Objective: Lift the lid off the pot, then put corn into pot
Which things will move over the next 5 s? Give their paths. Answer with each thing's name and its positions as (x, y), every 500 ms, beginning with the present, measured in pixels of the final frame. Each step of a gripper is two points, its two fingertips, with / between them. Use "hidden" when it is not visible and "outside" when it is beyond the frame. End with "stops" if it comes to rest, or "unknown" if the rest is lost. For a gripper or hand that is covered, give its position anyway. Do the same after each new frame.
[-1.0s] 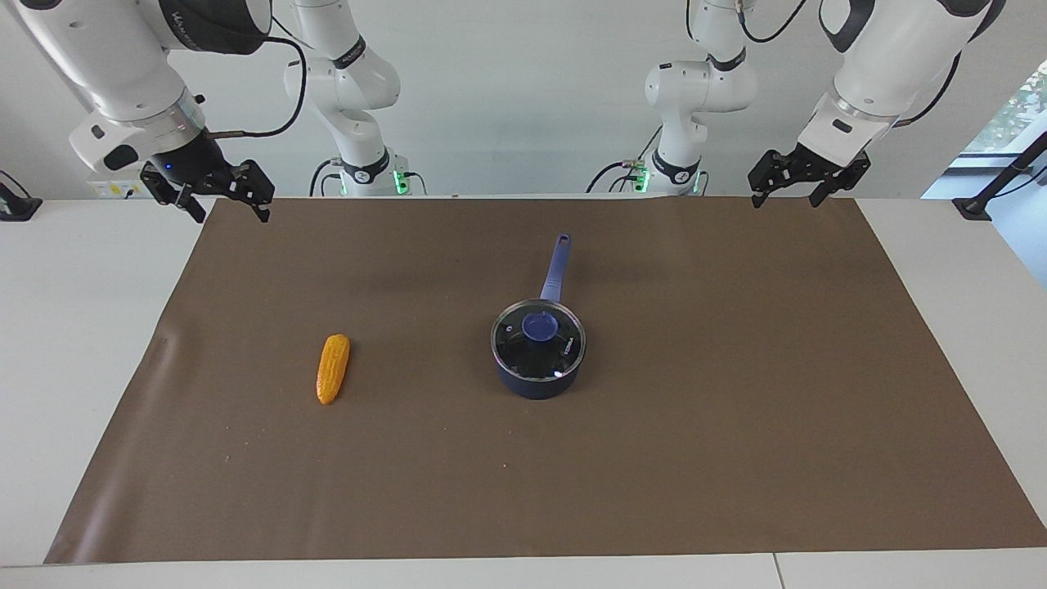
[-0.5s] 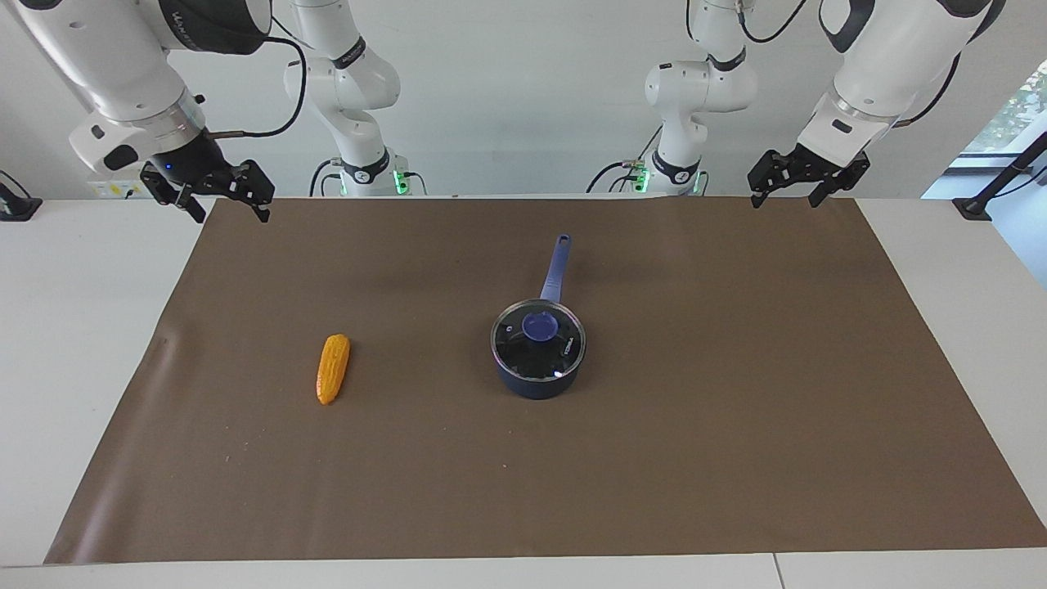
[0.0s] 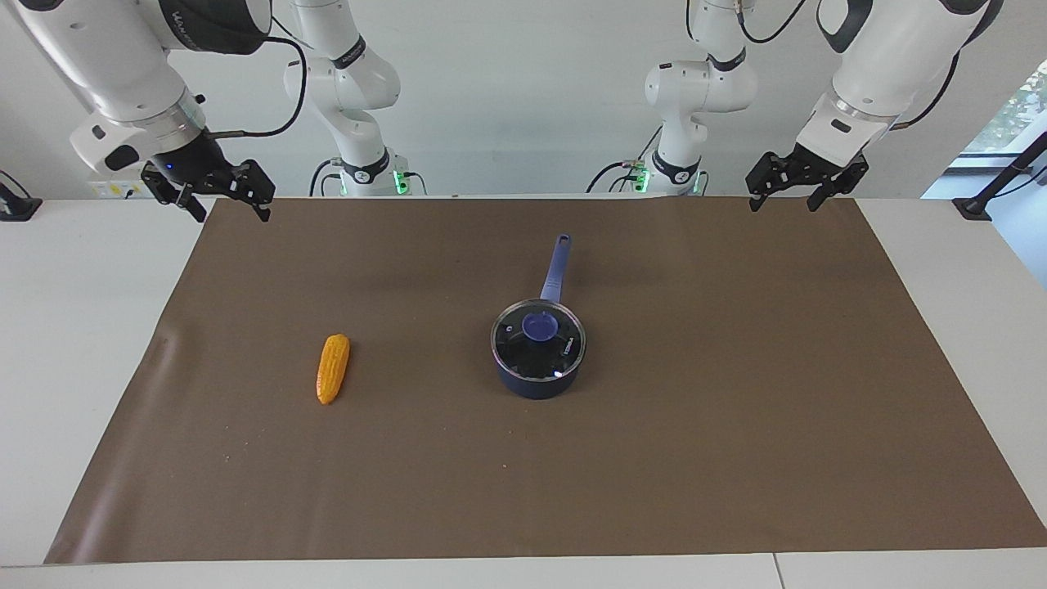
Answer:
yellow corn cob: (332, 368) (332, 368) (332, 368) (332, 368) (332, 368) (336, 368) (338, 365) (344, 352) (352, 343) (362, 339) (417, 330)
glass lid with blue knob: (538, 339) (538, 339) (538, 339) (538, 339) (538, 339) (538, 339) (538, 339) (538, 339) (538, 339) (547, 329) (651, 316)
robot's left gripper: (757, 206)/(811, 206) (673, 239)/(726, 241) (543, 301)/(594, 303) (515, 315)/(564, 318) (519, 327)/(567, 329) (519, 330)/(568, 332) (518, 332)/(566, 335) (519, 333)/(561, 335) (521, 334)/(555, 336) (525, 324)/(561, 326) (629, 298)/(666, 294)
robot's right gripper: (204, 217)/(264, 217) (205, 217)/(265, 217) (266, 261)/(322, 257) (312, 335)/(360, 332) (321, 360)/(361, 357) (324, 362)/(350, 361) (330, 358)/(349, 357) (329, 338)/(351, 336) (346, 329)/(367, 327) (347, 325)/(369, 323) (385, 319)/(408, 318)

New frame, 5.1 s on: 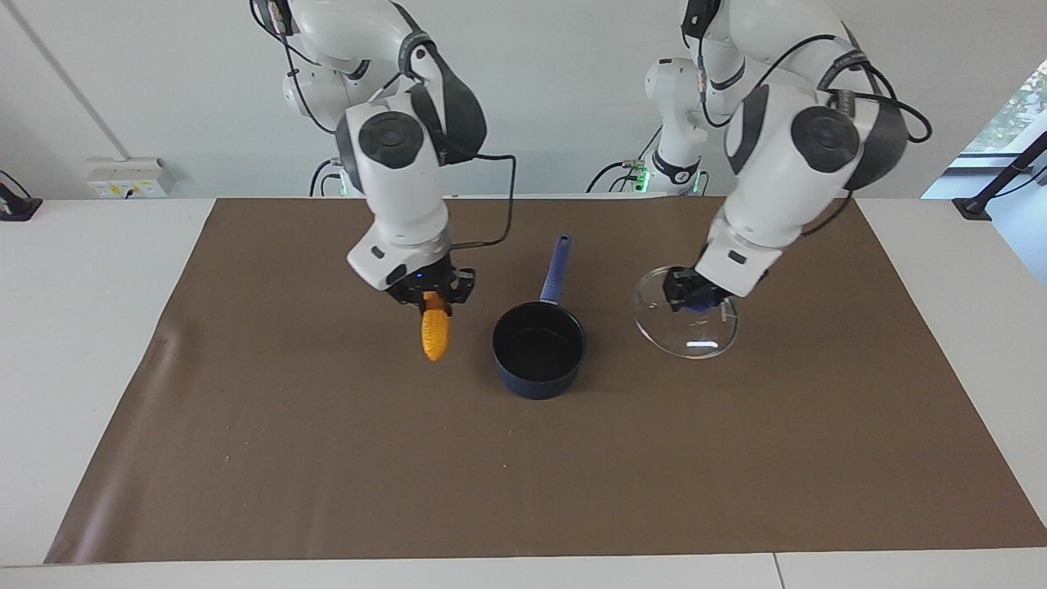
yellow corn cob: (435, 327) (525, 341) (536, 349) stops
glass lid with blue knob: (687, 313) (767, 328) (773, 337) (769, 341) stops
robot's left gripper: (677, 307)/(713, 302) (783, 323)/(815, 320) (768, 331)/(799, 332) (764, 335)/(794, 337) (764, 337)/(794, 339) (763, 337)/(793, 338) (760, 335)/(804, 337) (764, 310)/(813, 312) (769, 237)/(821, 239) (773, 218)/(826, 219) (775, 222)/(830, 222)
robot's right gripper: (427, 312)/(449, 312) (533, 329)/(554, 330) (527, 340)/(547, 341) (521, 334)/(549, 335) (470, 330)/(521, 335) (304, 283)/(364, 288) (199, 231)/(264, 234) (215, 221)/(278, 222) (216, 222)/(277, 223) stops

